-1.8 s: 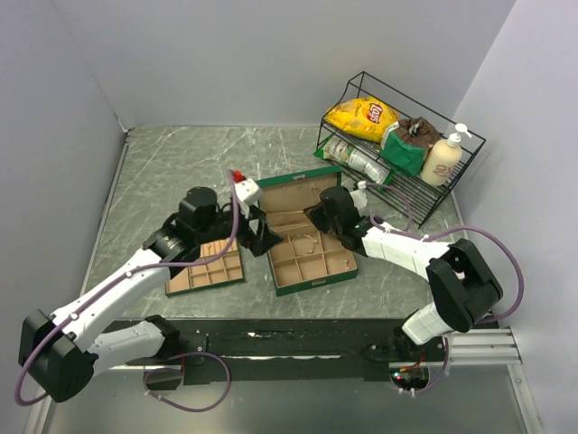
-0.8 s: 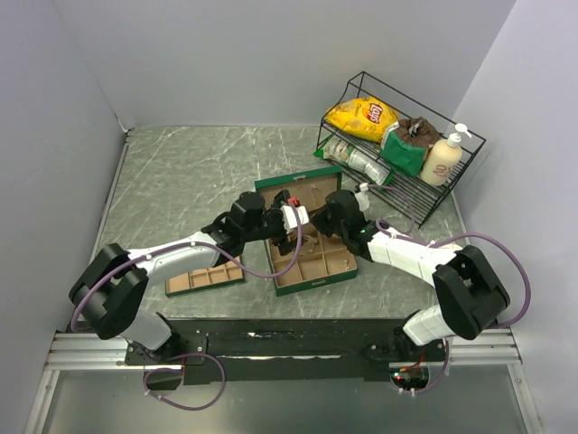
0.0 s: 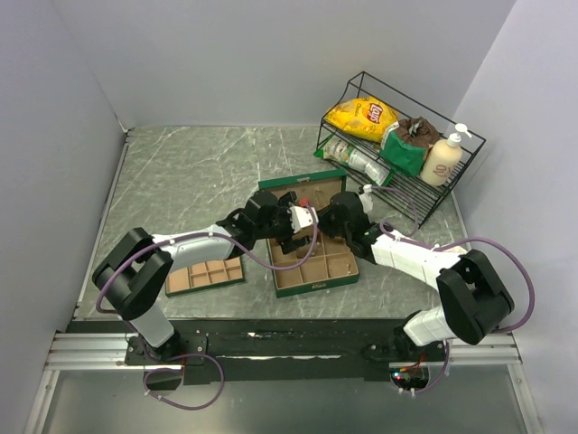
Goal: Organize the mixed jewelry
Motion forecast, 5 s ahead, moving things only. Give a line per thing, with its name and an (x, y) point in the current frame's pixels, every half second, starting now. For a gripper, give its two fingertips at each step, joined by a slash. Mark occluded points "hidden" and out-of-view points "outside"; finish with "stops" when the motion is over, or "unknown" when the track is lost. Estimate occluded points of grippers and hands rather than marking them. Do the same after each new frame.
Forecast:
thin chain necklace: (320, 201) (320, 201) (323, 206) (331, 223) (331, 223) (332, 223) (332, 223) (331, 218) (330, 209) (328, 203) (328, 202)
robot's left gripper: (298, 211)/(306, 240) (304, 212)/(312, 240) (302, 216)/(309, 235) (303, 220)/(307, 233) (307, 221)/(310, 229) stops
robot's right gripper: (311, 214)/(311, 214) (311, 214)/(311, 214) (314, 212)/(316, 215) (339, 207)/(344, 211) (337, 217)/(345, 219) (332, 214)/(342, 215) (330, 217)/(340, 218) (334, 220)/(334, 220) (331, 212)/(331, 212) (328, 200)/(328, 200) (330, 191)/(330, 191)

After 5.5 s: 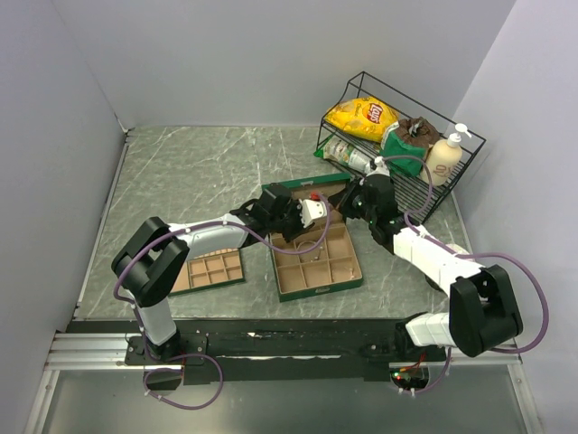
robot's right gripper: (331, 198)/(331, 198) (329, 203)/(329, 203) (329, 205)/(332, 206) (329, 203)/(337, 205) (323, 217)/(329, 219) (318, 219)/(324, 221) (319, 221)/(319, 221) (321, 211)/(321, 211) (320, 215)/(325, 216) (319, 224)/(325, 225) (318, 223)/(324, 224)

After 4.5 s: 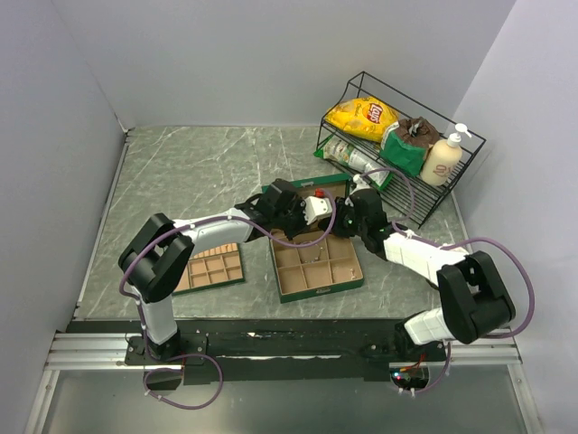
robot's right gripper: (319, 224)/(325, 225) (318, 223)/(324, 224) (317, 226)/(324, 227) (316, 223)/(322, 224) (317, 222)/(318, 222) (319, 218)/(319, 218) (317, 212)/(317, 212) (320, 215)/(320, 215) (323, 207)/(327, 207) (318, 223)/(324, 223) (313, 224)/(320, 224)

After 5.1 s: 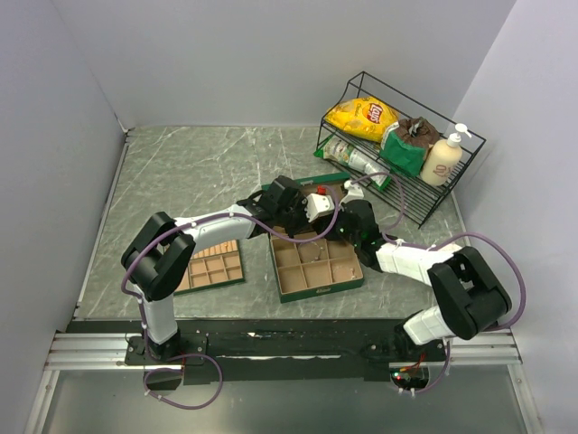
robot's left gripper: (310, 227)/(311, 229) (310, 228)/(311, 229) (310, 228)/(310, 229) (310, 228)/(310, 229) (310, 228)/(311, 229) (311, 227)/(312, 229) (311, 223)/(313, 231) (311, 208)/(317, 223) (302, 200)/(310, 219) (263, 192)/(287, 217) (182, 190)/(215, 196)
robot's right gripper: (313, 224)/(319, 224) (317, 223)/(317, 223) (320, 213)/(320, 213) (318, 214)/(318, 214) (317, 212)/(318, 212) (321, 208)/(335, 209) (334, 208)/(348, 210) (335, 198)/(350, 201) (340, 204)/(356, 207) (352, 235)/(368, 238) (350, 248)/(355, 249)

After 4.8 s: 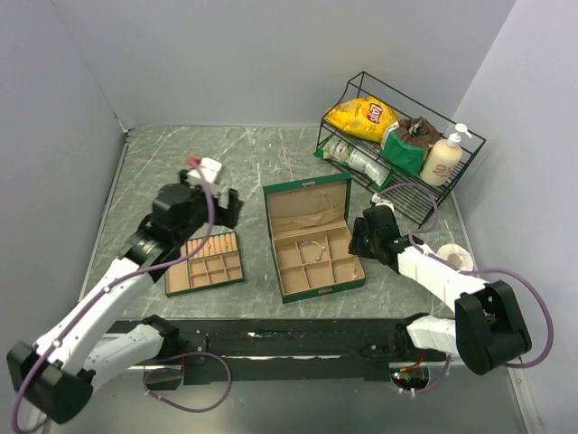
green jewelry box: (313, 238) (313, 217) (306, 215) stops
thin chain necklace: (326, 204) (331, 189) (320, 184) (313, 182) stops
robot's left gripper: (211, 189)/(242, 201) (152, 201)/(184, 197) (140, 218)/(172, 208) stops
robot's right gripper: (351, 247)/(363, 249) (347, 240)/(349, 240) (341, 228)/(343, 228) (335, 225)/(340, 224) (329, 212)/(346, 212) (297, 227)/(313, 226) (233, 246)/(247, 241) (235, 262)/(248, 258) (234, 260)/(244, 257) stops

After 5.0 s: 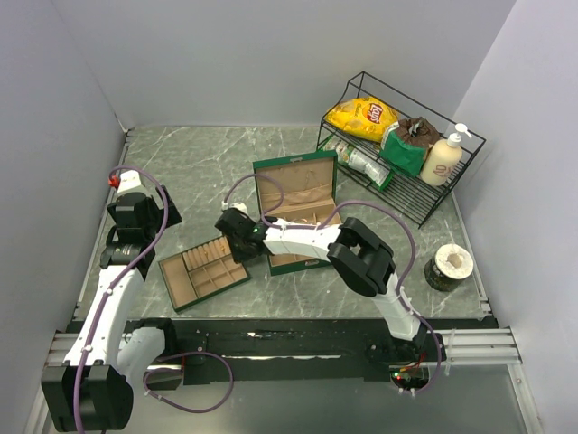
tan divided jewelry tray: (204, 271) (207, 268) (231, 262) (278, 245) (306, 232) (309, 236) (307, 232) stops
robot's left gripper: (140, 218)/(171, 207) (130, 220)/(161, 206) (112, 222)/(142, 202) (113, 222)/(144, 203) (120, 220)/(151, 202) (122, 219)/(153, 202) (125, 217)/(156, 202) stops
robot's right gripper: (239, 258)/(239, 258) (244, 253)/(244, 253) (262, 240)/(263, 240) (316, 237)/(317, 237) (349, 226)/(350, 226) (347, 231)/(348, 231) (342, 224)/(342, 224) stops

